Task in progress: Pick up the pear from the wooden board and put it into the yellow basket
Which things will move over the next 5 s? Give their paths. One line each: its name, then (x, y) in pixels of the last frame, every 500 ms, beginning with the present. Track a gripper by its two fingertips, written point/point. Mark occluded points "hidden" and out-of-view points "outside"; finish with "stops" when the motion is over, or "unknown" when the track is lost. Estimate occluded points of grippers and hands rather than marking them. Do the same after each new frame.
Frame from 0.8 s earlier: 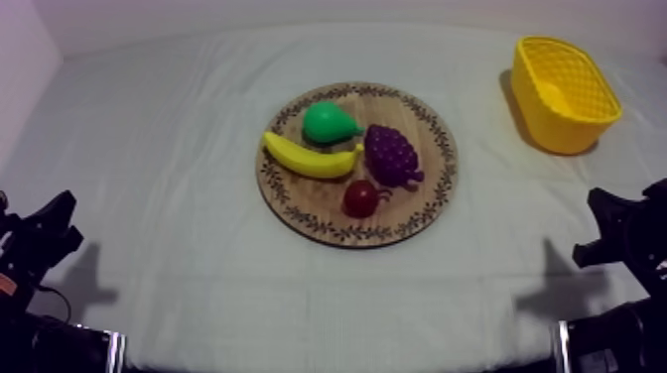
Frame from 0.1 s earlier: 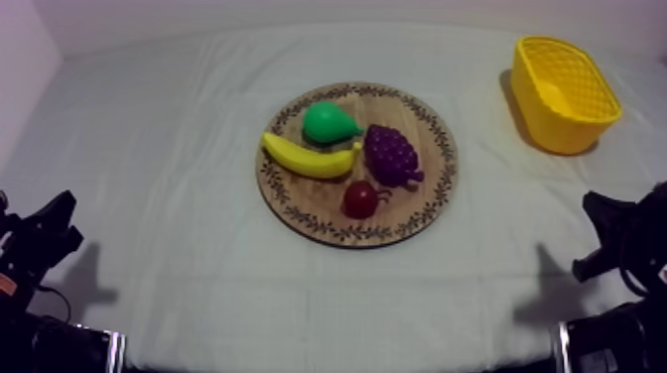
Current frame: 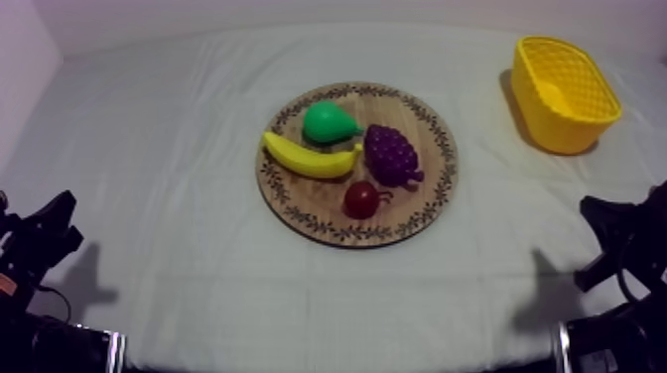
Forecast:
green toy pear: (329, 123) (329, 123) (329, 123) (329, 123) (329, 123) (329, 123) (329, 123) (330, 123) (339, 100) (357, 46) (419, 20)
robot's right gripper: (594, 198)/(594, 198) (563, 192)/(564, 192) (529, 87)/(529, 87) (420, 1)/(420, 0) (340, 23)/(347, 10) (340, 92)/(354, 48) (332, 135)/(350, 81) (312, 149)/(330, 98) (318, 132)/(332, 98) (330, 84)/(345, 45) (393, 21)/outside

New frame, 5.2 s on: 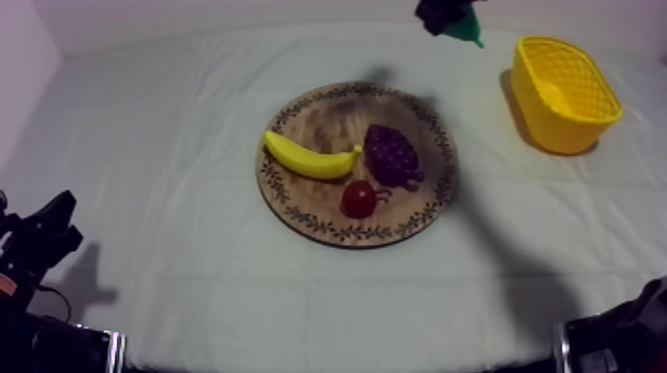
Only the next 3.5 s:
green toy pear: (454, 18) (539, 24) (582, 52) (564, 90) (557, 99) (551, 105) stops
robot's right gripper: (428, 26)/(459, 1) (520, 21)/(553, 12) (564, 46)/(595, 44) (550, 72)/(589, 67) (553, 36)/(600, 32) (564, 4)/(603, 3) (598, 63)/(610, 60) (601, 176)/(602, 175)

